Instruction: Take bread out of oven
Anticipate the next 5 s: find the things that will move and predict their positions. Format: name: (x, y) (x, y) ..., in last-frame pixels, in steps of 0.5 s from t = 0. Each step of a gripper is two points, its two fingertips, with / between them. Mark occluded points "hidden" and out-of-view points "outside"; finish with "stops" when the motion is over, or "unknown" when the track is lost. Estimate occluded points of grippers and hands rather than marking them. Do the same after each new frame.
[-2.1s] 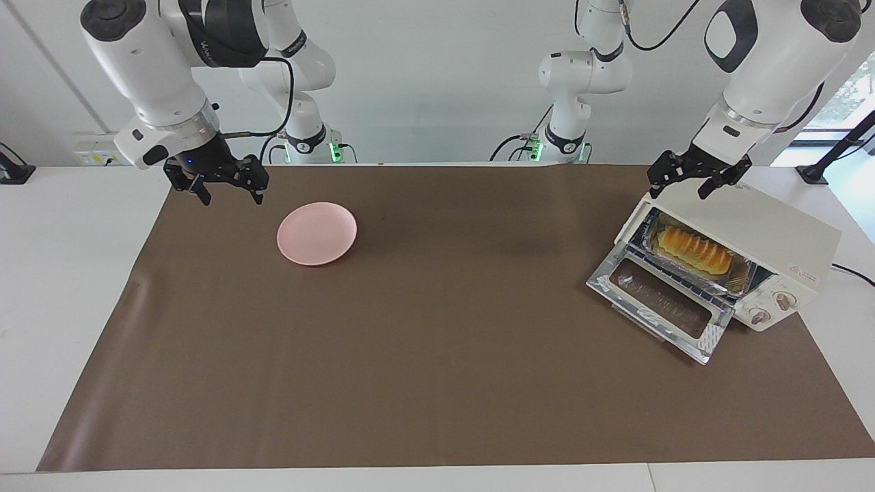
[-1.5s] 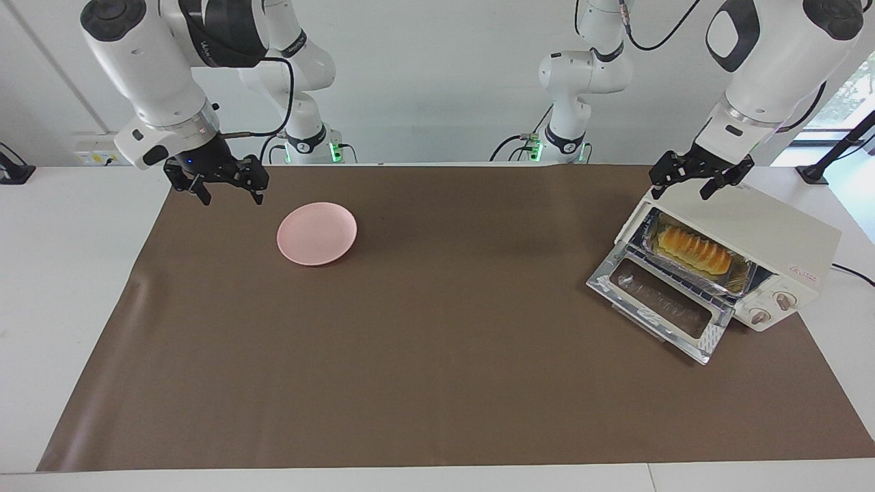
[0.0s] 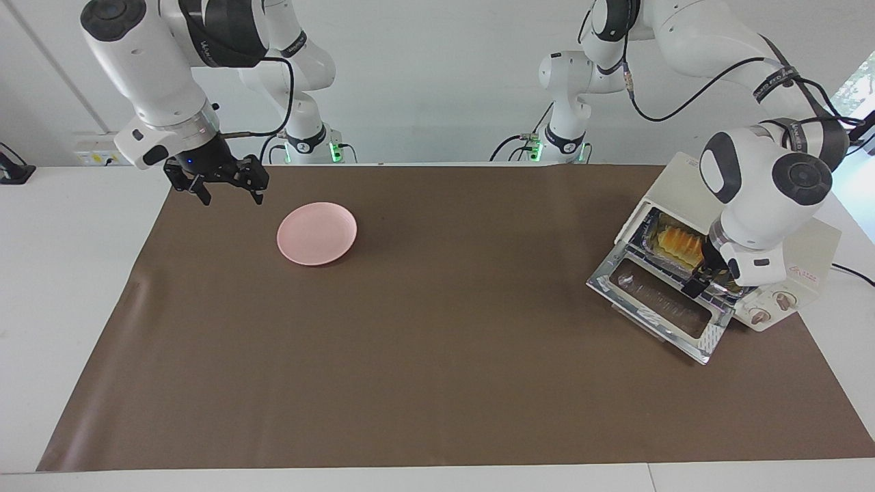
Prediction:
foil tray: (697, 254) (697, 254) (697, 254) (697, 255) (659, 258) (585, 260) (511, 263) (463, 275) (450, 280) stops
ridged golden bread: (693, 250) (693, 250) (693, 250) (693, 252) (655, 256) (581, 259) (508, 262) (462, 274) (454, 282) stops
robot's left gripper: (689, 291)/(712, 261) (685, 303)/(698, 269) (676, 303)/(688, 271) (675, 290)/(679, 278) (675, 292)/(675, 291) (590, 302)/(591, 301) (482, 275)/(482, 275) (420, 279)/(421, 278) (419, 278)/(420, 278) (409, 275)/(439, 272) (504, 246)/(546, 233)

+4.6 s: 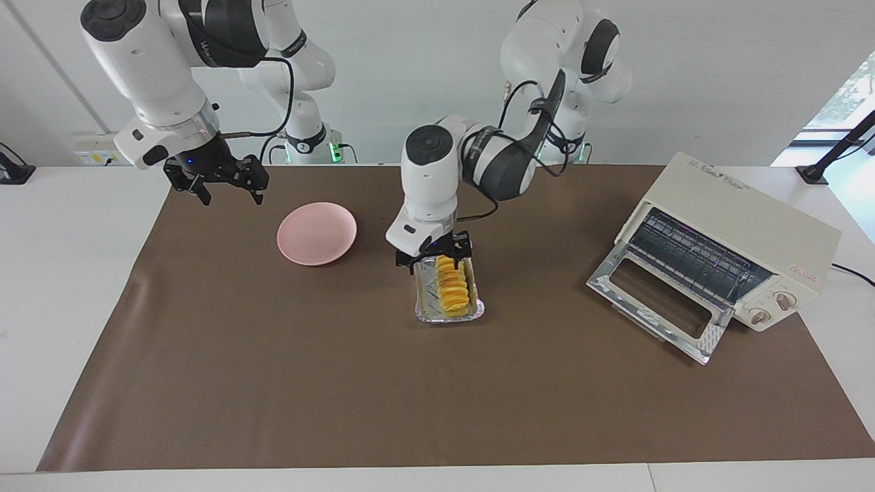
foil tray: (447, 280) (447, 280) (447, 280) (447, 280) (447, 280) (447, 280) (447, 280) (437, 285) (388, 297) (325, 308) (298, 310)
ridged golden bread: (453, 283) (453, 283) (453, 283) (453, 283) (453, 283) (453, 283) (453, 283) (442, 288) (395, 300) (336, 310) (310, 313)
robot's left gripper: (413, 272)/(453, 267) (560, 232)/(602, 218) (660, 187)/(702, 177) (656, 171)/(697, 164) (646, 178)/(687, 171) stops
robot's right gripper: (209, 201)/(258, 200) (209, 201)/(258, 200) (209, 200)/(257, 200) (258, 212)/(304, 210) (342, 252)/(383, 248) (389, 263)/(426, 260) (394, 277)/(424, 276) (409, 278)/(409, 278) (357, 288)/(357, 288) (286, 301)/(287, 301) (275, 299)/(277, 299)

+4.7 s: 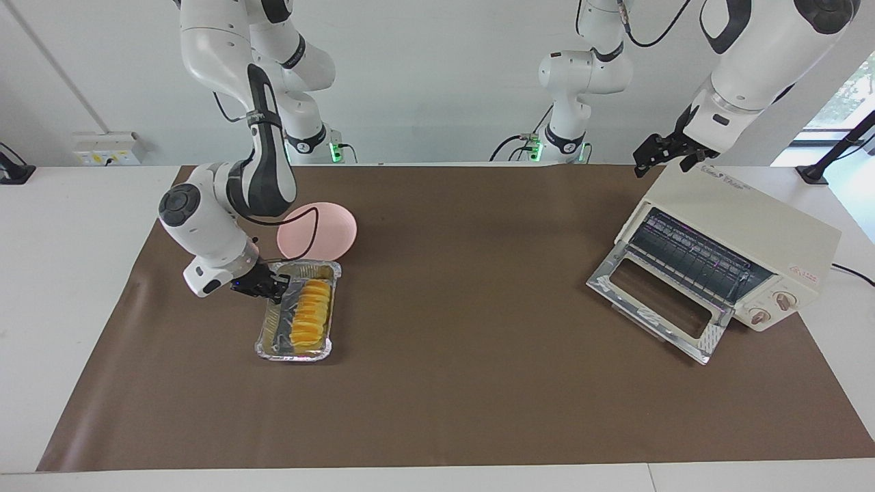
ridged golden bread: (312, 314) (309, 312) (309, 312) (309, 312) (309, 312) (308, 312) (301, 301) (291, 260) (299, 210) (309, 223) (316, 231)
robot's right gripper: (278, 300)/(279, 300) (271, 298)/(285, 297) (282, 289)/(320, 287) (283, 294)/(321, 293) (283, 296)/(319, 296) (293, 298)/(315, 298) (297, 294)/(302, 294) (284, 231)/(287, 230) (296, 190)/(299, 190) (303, 199)/(306, 199) (314, 218)/(317, 218)

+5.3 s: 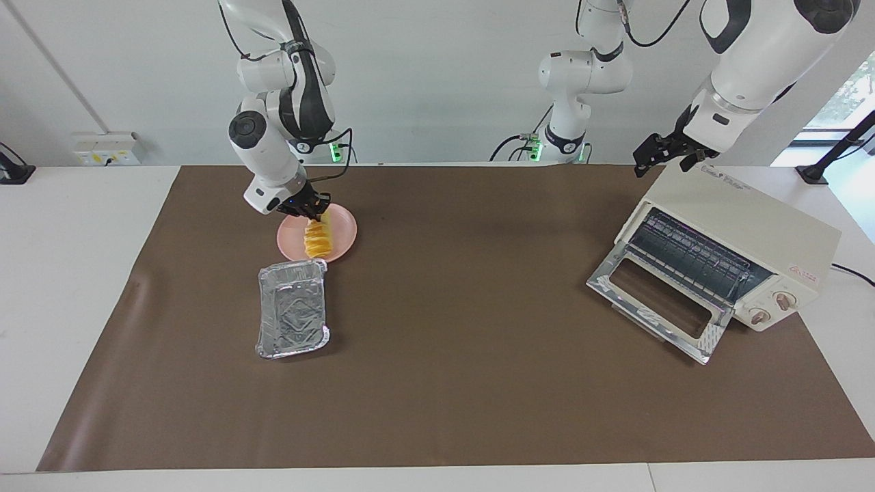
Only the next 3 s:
robot's right gripper: (314, 220)/(318, 220) (289, 225)/(319, 221) (222, 224)/(265, 222) (189, 200)/(238, 199) (189, 188)/(238, 188) (180, 185)/(229, 187) (178, 185)/(227, 187)

